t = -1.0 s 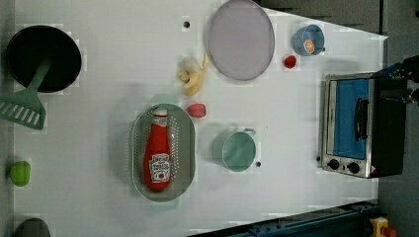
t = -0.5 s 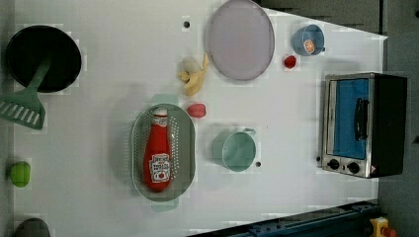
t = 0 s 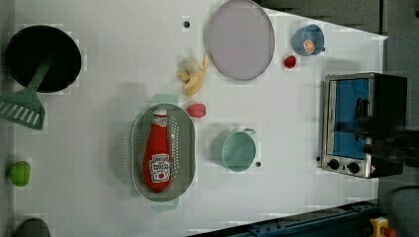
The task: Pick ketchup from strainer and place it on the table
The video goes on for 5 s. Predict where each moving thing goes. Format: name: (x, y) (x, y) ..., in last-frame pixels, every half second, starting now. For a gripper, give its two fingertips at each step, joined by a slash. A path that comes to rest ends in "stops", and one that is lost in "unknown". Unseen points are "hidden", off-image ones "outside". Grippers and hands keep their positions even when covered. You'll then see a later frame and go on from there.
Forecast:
red ketchup bottle: (158, 152) (158, 152) (158, 152) (158, 152) (158, 152) (155, 149) (182, 148) (232, 124) (291, 93) (304, 100) (306, 113)
robot gripper: (336, 126)/(365, 149) (216, 156)/(245, 159) (168, 161)/(197, 162) (147, 158)/(176, 160) (142, 169)/(172, 168) (140, 164)/(168, 164) (165, 162)/(193, 166) (216, 136)/(242, 141) (275, 102)/(299, 109) (289, 106)/(311, 113) (296, 115)/(316, 124)

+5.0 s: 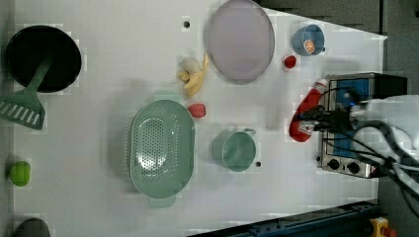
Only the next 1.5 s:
red ketchup bottle: (307, 113) (296, 114) (285, 116) (275, 118)
robot gripper: (295, 116)/(314, 124) (313, 108)/(332, 120) (331, 100)/(351, 116) (346, 92)/(367, 113)

